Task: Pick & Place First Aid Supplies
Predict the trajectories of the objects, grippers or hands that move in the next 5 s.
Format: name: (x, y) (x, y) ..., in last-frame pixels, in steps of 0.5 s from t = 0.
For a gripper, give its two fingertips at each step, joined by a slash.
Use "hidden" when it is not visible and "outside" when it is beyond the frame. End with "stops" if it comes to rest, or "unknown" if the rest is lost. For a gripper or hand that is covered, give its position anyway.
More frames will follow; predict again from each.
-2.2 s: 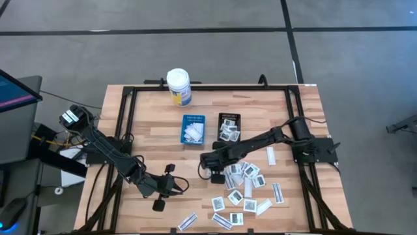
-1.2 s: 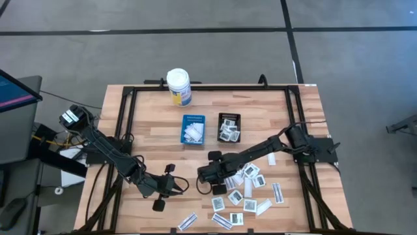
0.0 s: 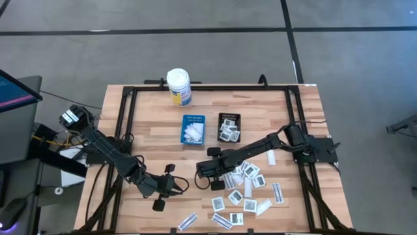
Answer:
robot's right gripper: (211, 170)/(211, 170) (210, 169)/(210, 169) (209, 170)/(208, 167) (210, 169)/(209, 163) (211, 166)/(211, 165) (224, 138)/(224, 137) (228, 134)/(229, 131) (232, 164)/(232, 159) (245, 177)/(245, 172) (235, 174)/(235, 170) (235, 175)/(234, 171)

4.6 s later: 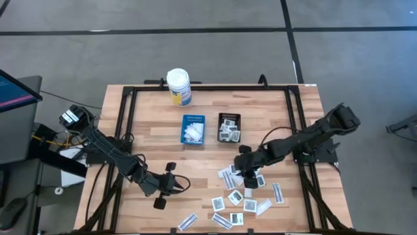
square wipe packet: (235, 169) hidden hidden hidden hidden hidden hidden hidden (230, 139) stops
robot's left gripper: (183, 189)/(183, 192) (184, 188)/(184, 190) (184, 188)/(184, 190) (184, 187)/(184, 190) (184, 187)/(184, 190) (185, 187)/(184, 189) (185, 187)/(184, 189) (185, 187)/(184, 189) (183, 203)/(182, 205) (183, 221)/(181, 223) (189, 219)/(188, 220)
robot's right gripper: (236, 174)/(236, 170) (234, 174)/(234, 170) (229, 170)/(228, 166) (230, 171)/(229, 167) (230, 171)/(230, 170) (221, 149)/(221, 149) (228, 139)/(228, 137) (218, 147)/(219, 143) (217, 185)/(215, 180) (216, 183)/(215, 177) (216, 182)/(215, 176)

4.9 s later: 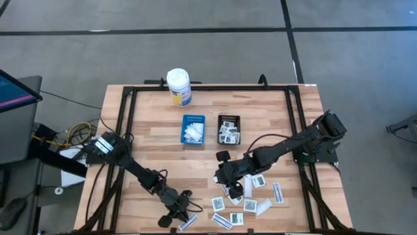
long wrapped bandage: (188, 222) (188, 211) (188, 199) (188, 188) (190, 189) hidden (195, 153) (196, 129) stops
robot's left gripper: (188, 221)/(186, 223) (190, 212)/(189, 214) (193, 199)/(192, 201) (187, 175)/(187, 177) (192, 179)/(192, 186) (192, 181)/(192, 182) (197, 140)/(197, 141) (194, 122)/(196, 124) (196, 124)/(198, 130) (200, 141)/(201, 146) (212, 129)/(213, 134)
robot's right gripper: (217, 182)/(215, 177) (216, 178)/(214, 173) (216, 179)/(215, 174) (216, 179)/(214, 173) (215, 178)/(214, 173) (216, 178)/(214, 173) (216, 178)/(214, 173) (215, 178)/(214, 173) (214, 175)/(213, 169) (226, 172)/(228, 167) (248, 175)/(252, 172)

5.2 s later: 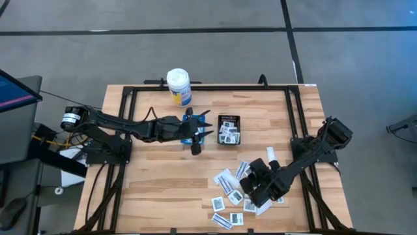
square wipe packet: (250, 171) hidden hidden hidden hidden (227, 130) stops
robot's left gripper: (212, 126)/(213, 131) (211, 127)/(213, 132) (209, 140)/(210, 145) (207, 151)/(207, 156) (204, 166)/(203, 172) (201, 169)/(200, 175) (201, 169)/(200, 175) (206, 155)/(206, 160) stops
robot's right gripper: (250, 174)/(254, 171) (249, 170)/(253, 168) (251, 167)/(252, 166) (237, 158)/(238, 158) (231, 127)/(231, 127) (228, 137)/(231, 134) (242, 153)/(245, 150) (251, 163)/(255, 161) (255, 165)/(259, 164) (255, 159)/(256, 159) (247, 155)/(249, 154)

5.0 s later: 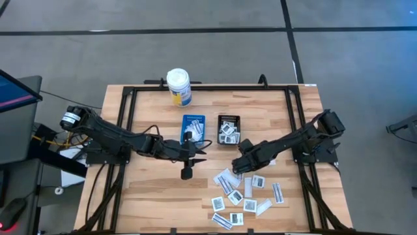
robot's right gripper: (247, 155)/(249, 154) (248, 158)/(253, 155) (249, 159)/(252, 157) (248, 157)/(249, 157) (230, 133)/(230, 133) (231, 135)/(233, 133) (232, 163)/(235, 159) (242, 167)/(245, 162) (239, 167)/(243, 163) (238, 168)/(238, 168) (223, 152)/(223, 152)

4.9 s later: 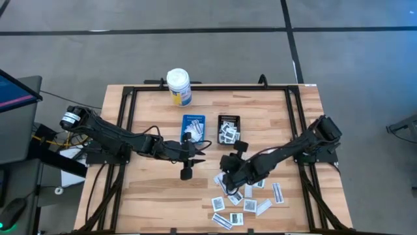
long wrapped bandage: hidden (210, 151) (207, 154) (204, 155) (203, 154) (200, 161) (198, 169) (199, 165) (201, 164) (200, 163) (199, 153)
robot's left gripper: (205, 155)/(205, 160) (204, 157)/(203, 163) (203, 155)/(203, 160) (203, 154)/(203, 159) (203, 156)/(203, 156) (200, 166)/(200, 166) (197, 170)/(197, 170) (199, 163)/(199, 164) (201, 165)/(201, 165) (201, 165)/(201, 166) (200, 162)/(200, 162)
robot's right gripper: (225, 158)/(225, 157) (211, 146)/(211, 145) (208, 149)/(208, 148) (203, 152)/(203, 151) (203, 152)/(203, 151) (203, 160)/(205, 153) (201, 172)/(202, 162) (200, 176)/(201, 165) (200, 167)/(201, 159) (199, 164)/(200, 161) (204, 162)/(204, 162)

